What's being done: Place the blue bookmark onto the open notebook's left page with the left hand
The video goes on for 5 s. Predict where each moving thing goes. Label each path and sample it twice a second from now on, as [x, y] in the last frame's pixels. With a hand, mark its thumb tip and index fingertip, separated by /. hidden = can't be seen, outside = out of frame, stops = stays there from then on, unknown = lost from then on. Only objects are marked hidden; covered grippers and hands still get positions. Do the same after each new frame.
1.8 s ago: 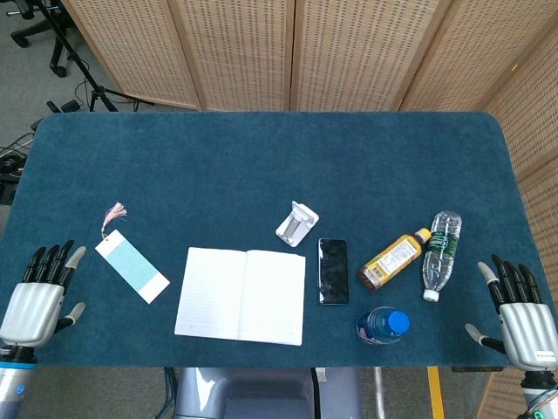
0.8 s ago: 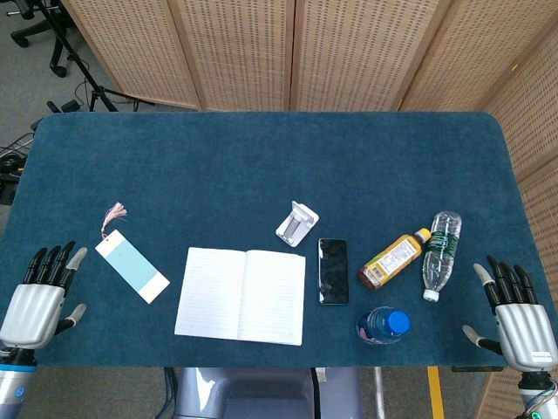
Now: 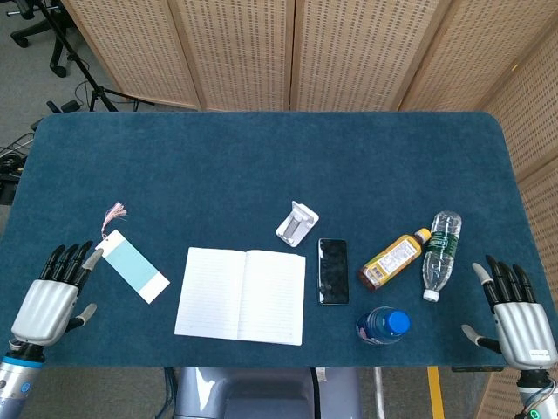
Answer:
left robot hand: [95, 305]/[102, 250] [89, 292]/[109, 240] [97, 283]/[126, 236] [107, 286]/[140, 243] [111, 288]/[145, 250] [113, 286]/[146, 254] [116, 286]/[149, 255] [119, 286]/[150, 257] [120, 285]/[150, 258] stops

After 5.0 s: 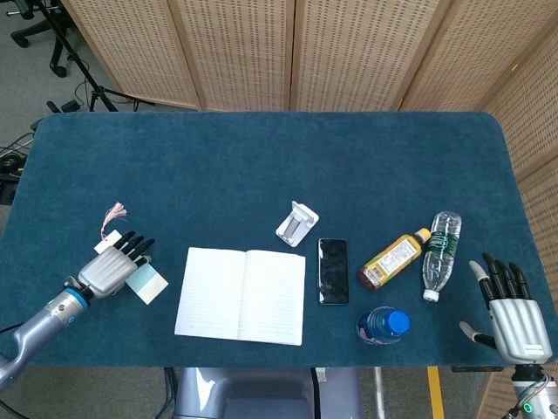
light blue bookmark with pink tassel: [131, 266] [132, 261] [150, 255] [171, 253] [200, 265] [206, 275] [214, 284] [216, 287] [219, 289] stops
left robot hand: [124, 284]/[150, 259] [124, 278]/[149, 252] [144, 272]/[168, 250] [167, 270]/[190, 253] [195, 281]/[218, 271] [202, 291]/[224, 285] [208, 300]/[231, 298] [209, 303]/[233, 302] [212, 305]/[235, 305] [215, 307]/[244, 304] [210, 298]/[242, 284]
right robot hand: [460, 322]/[470, 262] [460, 323]/[470, 262] [463, 322]/[474, 260] [465, 320]/[478, 259] [467, 319]/[481, 258] [469, 319]/[484, 258] stops

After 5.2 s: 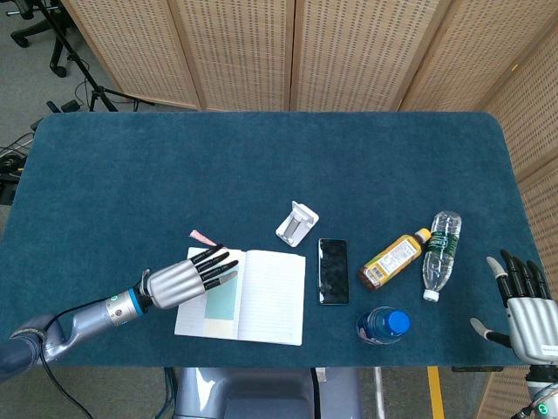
left robot hand: [206, 291]/[237, 272] [192, 286]/[223, 266] [187, 292]/[220, 269] [187, 294]/[221, 272] [191, 298]/[224, 277] [194, 300]/[226, 280] [195, 299]/[228, 278] [195, 299]/[228, 276] [195, 294]/[228, 271] [145, 285]/[167, 244] [110, 297]/[116, 246]
right robot hand: [471, 319]/[487, 258] [469, 320]/[485, 258] [471, 319]/[487, 258] [470, 319]/[487, 258] [471, 319]/[488, 258] [472, 319]/[488, 258] [471, 320]/[487, 258] [470, 320]/[486, 259] [469, 320]/[485, 259] [464, 322]/[476, 260] [463, 320]/[476, 259]

